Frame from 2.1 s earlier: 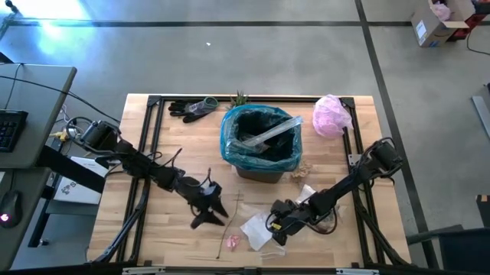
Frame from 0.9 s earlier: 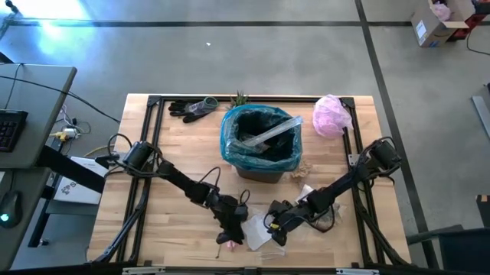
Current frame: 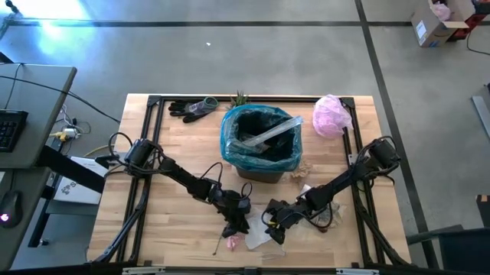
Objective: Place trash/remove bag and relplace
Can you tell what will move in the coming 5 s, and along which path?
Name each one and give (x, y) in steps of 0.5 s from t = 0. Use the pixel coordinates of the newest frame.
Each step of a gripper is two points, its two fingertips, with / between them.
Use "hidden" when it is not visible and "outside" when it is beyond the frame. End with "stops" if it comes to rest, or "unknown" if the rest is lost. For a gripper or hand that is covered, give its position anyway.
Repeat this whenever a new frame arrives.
white paper sheet: (257, 232) (255, 231) (253, 229) (249, 229) (246, 229) (246, 226) (247, 224) (249, 224) (252, 224) stops
robot's left gripper: (248, 228)/(248, 232) (250, 225)/(249, 229) (251, 222)/(251, 226) (252, 220)/(251, 224) (255, 217)/(254, 221) (244, 204)/(243, 209) (232, 203)/(231, 208) (232, 229)/(230, 234) (237, 233)/(236, 237) stops
robot's right gripper: (265, 232)/(267, 228) (259, 228)/(261, 223) (262, 230)/(264, 226) (256, 230)/(256, 230) (255, 228)/(255, 228) (253, 221)/(253, 221) (251, 212)/(251, 212) (259, 211)/(260, 209) (260, 210)/(263, 204) (256, 211)/(258, 206) (256, 214)/(259, 209)

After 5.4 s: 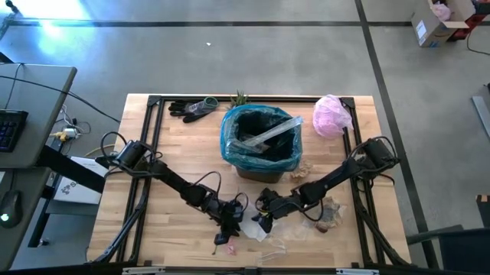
white paper sheet: (255, 224) (254, 222) (250, 215) (244, 207) (246, 172) (250, 141) (252, 137) (256, 141) stops
robot's left gripper: (240, 229)/(239, 233) (242, 226)/(241, 231) (246, 223)/(245, 228) (227, 212)/(225, 218) (223, 210)/(221, 215) (222, 209)/(220, 214) (222, 209)/(221, 214) (222, 209)/(222, 215) (230, 232)/(228, 236) (234, 228)/(233, 234) (236, 231)/(235, 237)
robot's right gripper: (252, 219)/(254, 215) (253, 217)/(253, 217) (247, 215)/(247, 215) (240, 208)/(240, 208) (242, 165)/(242, 165) (266, 125)/(266, 125) (267, 129)/(269, 125) (269, 138)/(274, 126) (270, 194)/(273, 182) (264, 216)/(267, 205) (261, 218)/(265, 207)

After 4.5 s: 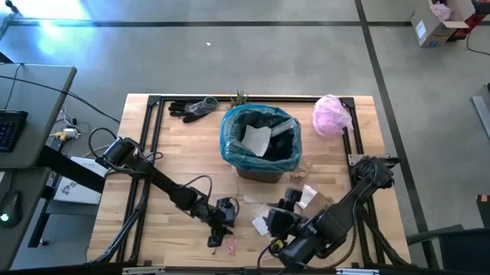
robot's left gripper: (234, 228)/(233, 234) (236, 231)/(235, 237) (239, 229)/(238, 235) (241, 226)/(241, 226) (239, 190)/(239, 190) (241, 173)/(241, 173) (227, 209)/(227, 209) (243, 216)/(239, 226) (242, 211)/(239, 222) (240, 211)/(238, 216) (241, 225)/(241, 225)
robot's right gripper: (264, 216)/(267, 205) (261, 218)/(265, 207) (261, 218)/(264, 207) (263, 218)/(265, 208) (276, 221)/(279, 214) (282, 231)/(285, 223) (285, 234)/(288, 227) (285, 240)/(287, 233) (289, 247)/(292, 238) stops

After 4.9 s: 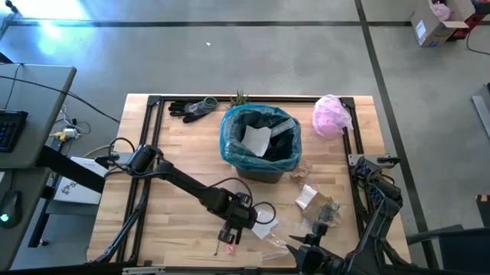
small white packet: (263, 225) (250, 231) (243, 233) stops
clear plastic film: (260, 214) (260, 217) (256, 216) (257, 217) (257, 219) (257, 220) (257, 222) (260, 226) (269, 226) (277, 203) (272, 140)
robot's left gripper: (241, 223)/(241, 223) (245, 221)/(245, 221) (242, 219)/(242, 219) (242, 221)/(242, 221) (241, 225)/(241, 225) (240, 228)/(240, 228) (241, 226)/(241, 226) (241, 217)/(240, 220) (232, 201)/(230, 207) (238, 202)/(238, 208) (253, 212)/(253, 219)
robot's right gripper: (287, 244)/(290, 236) (288, 245)/(291, 238) (283, 240)/(286, 233) (275, 235)/(278, 228) (263, 233)/(266, 226) (250, 230)/(252, 223) (251, 225)/(251, 225) (265, 224)/(265, 224) (275, 227)/(275, 227) (284, 208)/(284, 208) (286, 135)/(286, 135)

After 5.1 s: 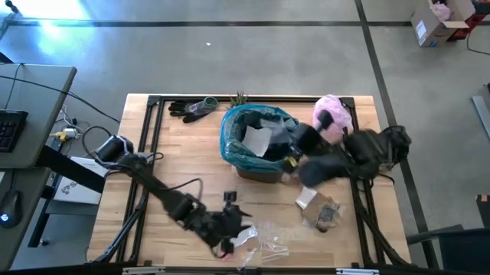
clear plastic film: (270, 126) (250, 121) (249, 130) (251, 136) (252, 141) stops
short thin stick: (234, 168) (234, 168) (234, 168) (234, 168) (234, 168) (234, 168) (234, 168) (234, 168) hidden hidden (217, 169)
robot's left gripper: (252, 218)/(252, 226) (234, 231)/(233, 240) (214, 213)/(215, 222) (205, 198)/(205, 206) (200, 180)/(199, 186) (210, 164)/(210, 167) (219, 153)/(222, 160) (230, 148)/(233, 155) (233, 155)/(233, 156) (223, 160)/(223, 160) (214, 169)/(214, 169)
robot's right gripper: (283, 128)/(283, 128) (269, 117)/(269, 117) (263, 121)/(263, 121) (263, 122)/(269, 113) (270, 158)/(275, 146) (284, 204)/(289, 189) (284, 228)/(289, 214) (289, 244)/(294, 230) (293, 250)/(298, 235) stops

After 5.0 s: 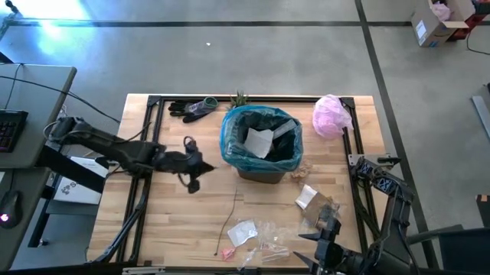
long thin twig: (227, 223) (227, 223) (227, 223) (227, 223) (227, 223) (227, 223) (227, 223) (227, 223) (236, 231) stops
short thin stick: (217, 169) (223, 181) (250, 150) (260, 139) hidden hidden hidden hidden hidden hidden hidden
robot's left gripper: (214, 169)/(214, 169) (218, 180)/(218, 180) (248, 149)/(248, 149) (257, 132)/(256, 137) (238, 143)/(238, 154) (215, 197)/(216, 208) (224, 225)/(227, 233) (221, 223)/(223, 228) (224, 228)/(224, 228) (232, 227)/(232, 227) (234, 227)/(234, 227)
robot's right gripper: (294, 251)/(299, 236) (293, 245)/(299, 233) (288, 244)/(294, 232) (287, 243)/(293, 231) (273, 245)/(276, 233) (258, 237)/(259, 229) (260, 237)/(260, 229) (261, 239)/(262, 232) (263, 241)/(263, 233) (256, 238)/(257, 231) (247, 236)/(248, 229)

